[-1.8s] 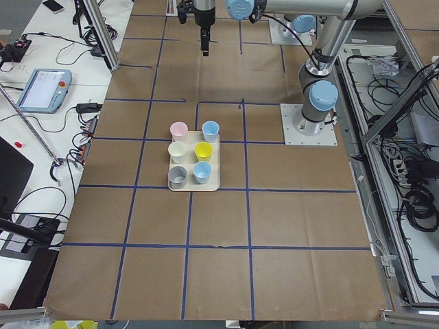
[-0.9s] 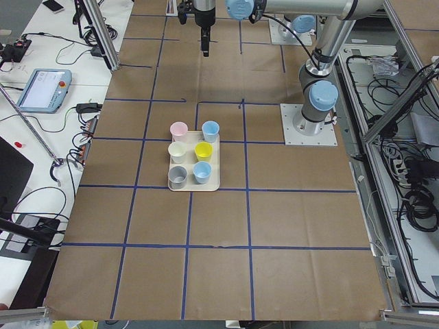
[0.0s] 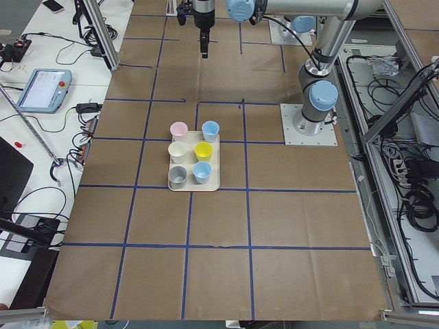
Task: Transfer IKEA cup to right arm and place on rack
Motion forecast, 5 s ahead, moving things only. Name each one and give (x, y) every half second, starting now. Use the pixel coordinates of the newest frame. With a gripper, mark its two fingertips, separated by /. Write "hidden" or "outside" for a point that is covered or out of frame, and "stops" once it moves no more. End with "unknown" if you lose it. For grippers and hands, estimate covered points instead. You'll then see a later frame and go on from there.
robot's left gripper: (205, 58)/(206, 44) (192, 74)/(194, 59) (172, 91)/(175, 75) (170, 106)/(173, 90) (174, 119)/(177, 104) (177, 130)/(179, 115) (179, 132)/(181, 117) (181, 135)/(183, 119) (180, 134)/(182, 121) (180, 129)/(181, 126) (178, 125)/(178, 124)

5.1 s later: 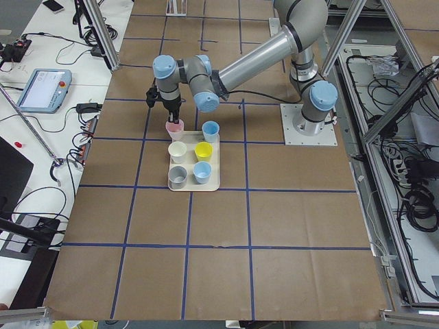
pink plastic cup: (175, 130) (173, 111) (170, 94) (168, 78) (167, 64) (166, 52) (165, 40) (171, 27) (180, 20) (185, 16) (187, 14)
robot's left gripper: (177, 123)/(177, 123) (175, 105)/(175, 104) (176, 81)/(176, 81) (174, 67)/(174, 66) (169, 61)/(169, 60) (166, 53)/(167, 52) (170, 39)/(170, 39) (177, 24)/(178, 24) (188, 17)/(189, 17) (194, 17)/(195, 17) (197, 14)/(198, 14)
robot's right gripper: outside outside outside outside outside outside outside outside outside outside/(192, 0) outside

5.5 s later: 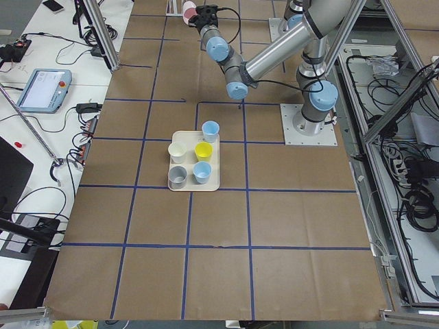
robot's right gripper: outside outside/(193, 6) outside/(192, 6) outside/(193, 7) outside/(192, 7) outside/(191, 13) outside/(190, 14) (182, 0)/(188, 19) stops

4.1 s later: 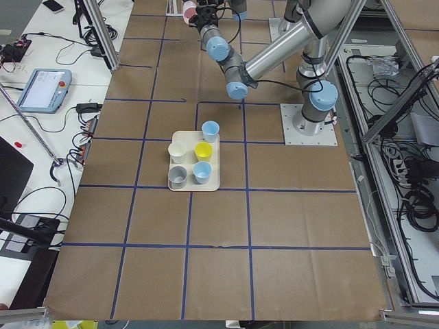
pink plastic cup: (190, 12) (190, 12) (190, 12) (190, 12) (190, 11) (190, 10) (187, 8) (182, 6) (178, 3) hidden hidden
robot's left gripper: (198, 13)/(199, 13) (198, 13)/(199, 12) (198, 12)/(199, 12) (198, 11)/(199, 11) (197, 10)/(201, 10) (190, 11)/(207, 8) (184, 17)/(203, 12) (175, 31)/(192, 21) (165, 48)/(178, 33) (162, 55)/(170, 38) (168, 55)/(173, 39)
robot's right gripper: (183, 2)/(189, 21) (183, 2)/(189, 21) (182, 3)/(188, 20) (182, 4)/(187, 19) (182, 5)/(186, 19) (182, 5)/(186, 18) (181, 3)/(185, 17) outside/(176, 5) outside/(169, 3) outside outside

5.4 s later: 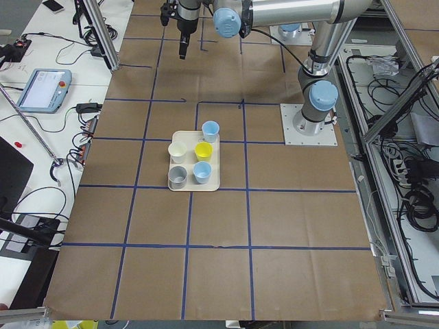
robot's left gripper: (182, 59)/(185, 43) (193, 56)/(193, 41) (197, 61)/(196, 46) (197, 61)/(197, 47) (198, 60)/(198, 45) (197, 58)/(200, 44) stops

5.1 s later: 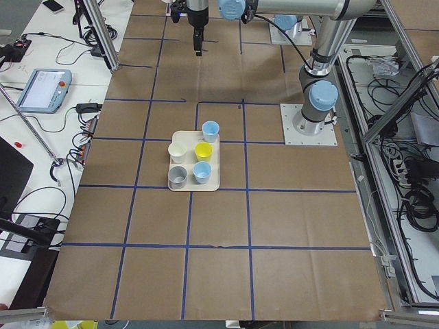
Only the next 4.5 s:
robot's left gripper: (199, 56)/(201, 42) (199, 56)/(201, 42) (207, 67)/(209, 52) (215, 88)/(217, 73) (216, 98)/(218, 82) (209, 114)/(211, 99) (207, 122)/(208, 107) (209, 127)/(210, 112) (211, 129)/(212, 114) (212, 130)/(212, 119)

